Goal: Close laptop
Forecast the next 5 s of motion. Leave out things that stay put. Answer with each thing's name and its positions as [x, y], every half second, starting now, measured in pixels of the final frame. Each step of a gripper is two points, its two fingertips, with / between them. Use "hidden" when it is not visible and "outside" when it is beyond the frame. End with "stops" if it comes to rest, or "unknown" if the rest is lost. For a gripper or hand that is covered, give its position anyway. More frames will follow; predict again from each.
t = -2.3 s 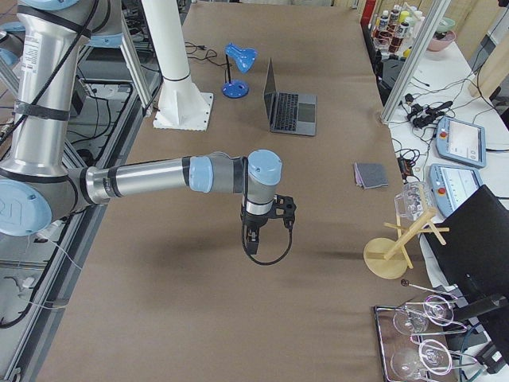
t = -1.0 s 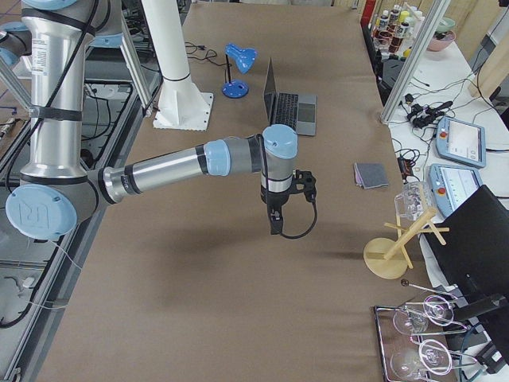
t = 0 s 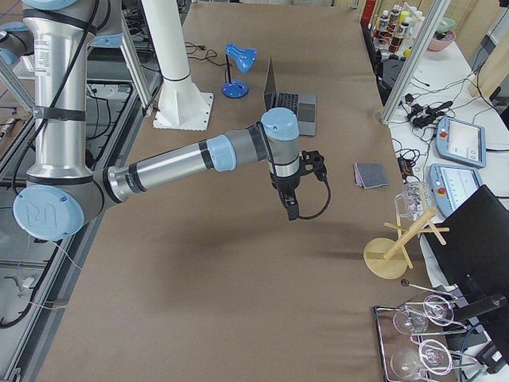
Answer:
robot's left gripper: outside outside/[288, 3] [291, 21]/[283, 23] [280, 45]/[272, 45] [267, 63]/[261, 62] [261, 71]/[261, 71] [261, 70]/[261, 70] [261, 67]/[261, 67] [264, 66]/[264, 66] [269, 63]/[269, 63] [275, 62]/[275, 62]
robot's right gripper: [285, 196]/[292, 219] [284, 174]/[288, 195] [276, 144]/[276, 165] [260, 125]/[259, 145] [244, 116]/[244, 122] [242, 108]/[242, 108] [246, 98]/[246, 98] [255, 97]/[255, 97] [259, 95]/[259, 95] [265, 96]/[265, 96] [272, 96]/[272, 96]

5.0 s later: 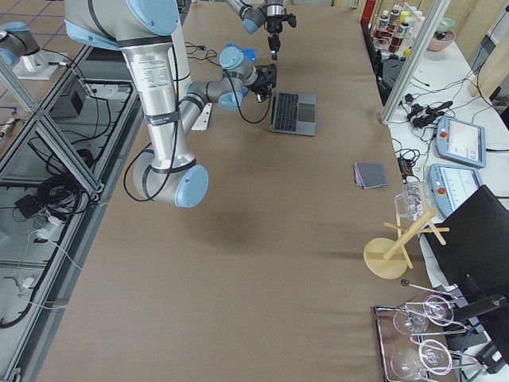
grey laptop: [291, 103] [292, 103] [292, 104] [293, 105] [293, 108] [293, 110] stops
robot's left gripper: [275, 62]/[275, 62] [282, 63]/[282, 63] [293, 68]/[293, 68] [305, 75]/[305, 75] [312, 79]/[312, 79] [312, 85]/[312, 85] [310, 90]/[310, 90] [309, 89]/[309, 89] [306, 70]/[305, 72] [302, 31]/[297, 38] [300, 2]/[292, 9]
robot's right gripper: [271, 96]/[271, 96] [282, 98]/[282, 98] [295, 103]/[295, 103] [302, 107]/[302, 107] [311, 112]/[311, 112] [315, 120]/[315, 120] [313, 126]/[313, 126] [312, 123]/[312, 123] [311, 127]/[311, 130] [306, 151]/[307, 168] [289, 201]/[294, 224]

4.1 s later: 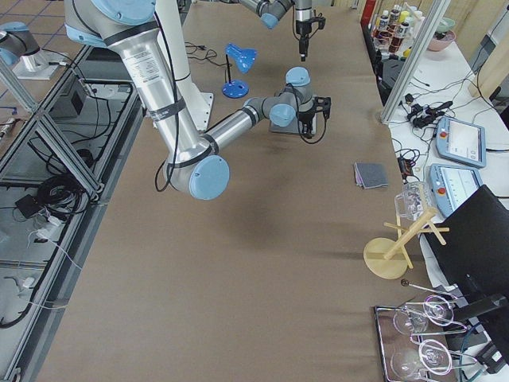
robot's left gripper: [304, 60]/[302, 64] [303, 22]/[297, 29] outside/[288, 2] outside outside stops
robot's right gripper: [310, 131]/[310, 137] [303, 164]/[305, 183] [281, 215]/[286, 239] [243, 255]/[245, 282] [239, 262]/[239, 290] stops

